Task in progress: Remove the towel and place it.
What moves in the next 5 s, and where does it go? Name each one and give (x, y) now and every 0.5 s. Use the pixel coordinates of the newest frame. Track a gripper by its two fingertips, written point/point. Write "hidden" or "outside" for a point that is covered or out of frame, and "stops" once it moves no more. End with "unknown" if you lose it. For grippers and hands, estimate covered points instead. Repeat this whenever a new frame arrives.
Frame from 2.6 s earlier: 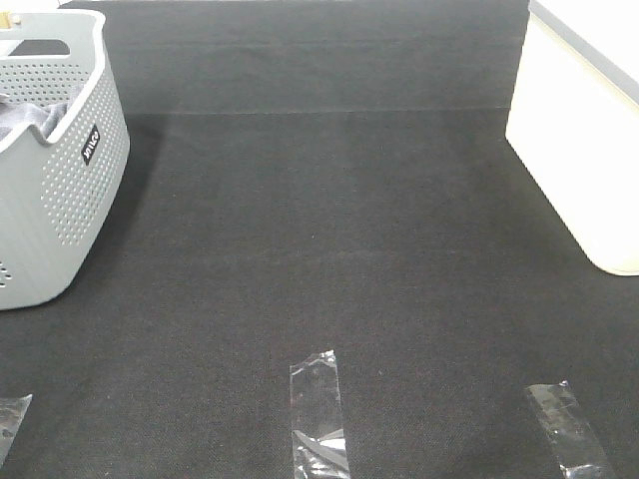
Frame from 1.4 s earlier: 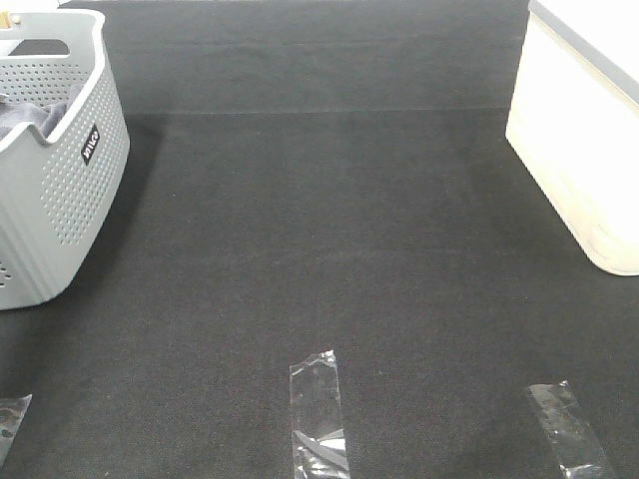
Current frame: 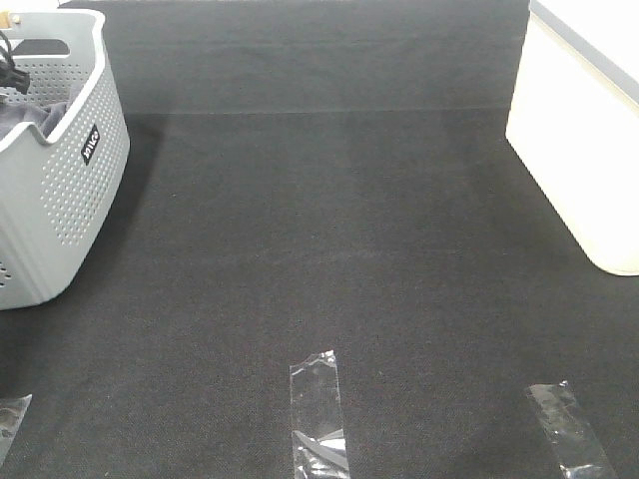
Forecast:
grey towel: (24, 120) (22, 115) (20, 110) (29, 78) (97, 71) (150, 90) (192, 115) (220, 115) (224, 112) stops
right gripper: outside outside outside outside outside outside outside (459, 139)/(486, 115) (418, 170)/(447, 146) (379, 191)/(412, 163) (341, 211)/(378, 179)

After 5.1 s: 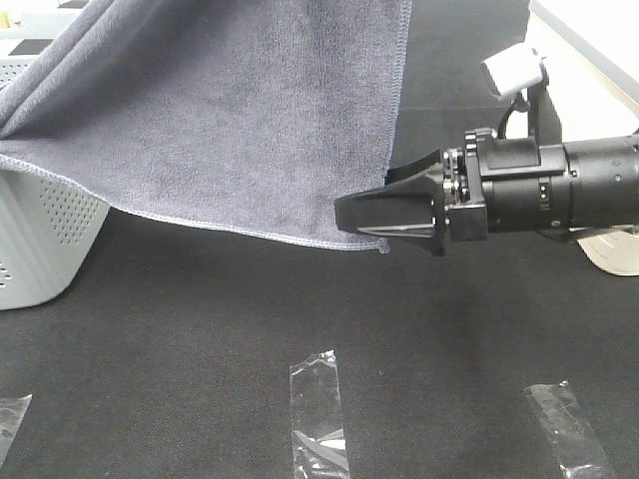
grey towel: (228, 114) (232, 114) (238, 112) (243, 116) (261, 102) (288, 94) (318, 102) (376, 86) (352, 98) (355, 87) (356, 65)
right gripper: (335, 214)/(373, 182) (338, 206)/(372, 183) (338, 210)/(351, 202) (345, 173)/(354, 168) (418, 95)/(425, 91) (475, 42)/(481, 38) outside outside outside outside outside

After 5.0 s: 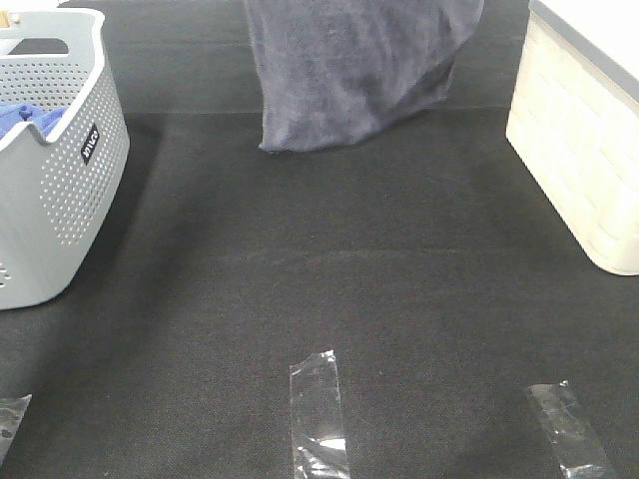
grey towel: (356, 65) (352, 76) (365, 78) (372, 82) (377, 138) (361, 233) (359, 337) (350, 344) stops
left gripper: outside outside outside outside (163, 108)/(172, 108) (106, 197)/(116, 197) outside outside outside outside outside
right gripper: outside outside outside outside (544, 128)/(552, 130) (582, 226)/(591, 229) outside outside outside outside outside

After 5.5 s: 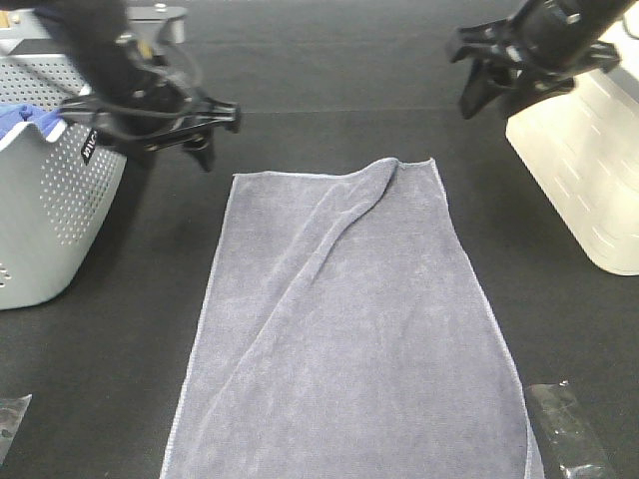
grey towel: (352, 342) (352, 342) (352, 342) (352, 342) (352, 342) (353, 342) (353, 340) (352, 339) (350, 319) (347, 288) (345, 295)
left gripper: (144, 170)/(209, 170) (173, 161)/(224, 160) (193, 167)/(239, 164) (200, 173)/(245, 169) (200, 176)/(244, 174) (203, 178)/(244, 177) (209, 185)/(246, 186) (215, 185)/(228, 185) (226, 139)/(231, 139) (238, 74)/(243, 74) (233, 95)/(239, 95)
right gripper: (465, 116)/(505, 116) (441, 137)/(475, 133) (426, 161)/(452, 156) (424, 175)/(436, 173) (426, 179)/(431, 179) (435, 171)/(440, 171) (437, 166)/(442, 166) (440, 166)/(445, 166) (447, 126)/(452, 126) (456, 69)/(462, 70) (447, 99)/(453, 100)

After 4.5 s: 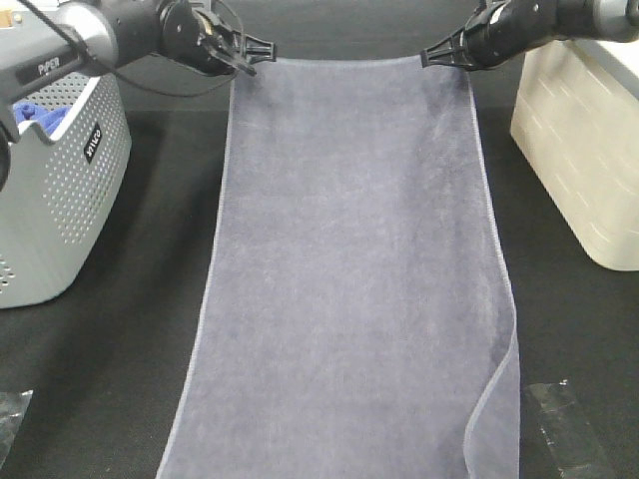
grey towel: (347, 285) (345, 296) (345, 300) (347, 303) stops
left gripper: (238, 73)/(243, 73) (233, 95)/(239, 95) (233, 99)/(239, 99) (207, 96)/(243, 97) (190, 94)/(245, 95) (160, 81)/(238, 82) (157, 89)/(236, 90) (157, 89)/(236, 90) (175, 109)/(250, 108) (195, 130)/(266, 128) (204, 145)/(274, 143)
right gripper: (458, 69)/(464, 70) (447, 99)/(453, 100) (446, 98)/(452, 99) (438, 93)/(446, 94) (433, 86)/(443, 88) (430, 87)/(442, 90) (433, 83)/(445, 85) (442, 83)/(451, 84) (433, 82)/(442, 83) (423, 80)/(433, 82) (418, 81)/(429, 83)

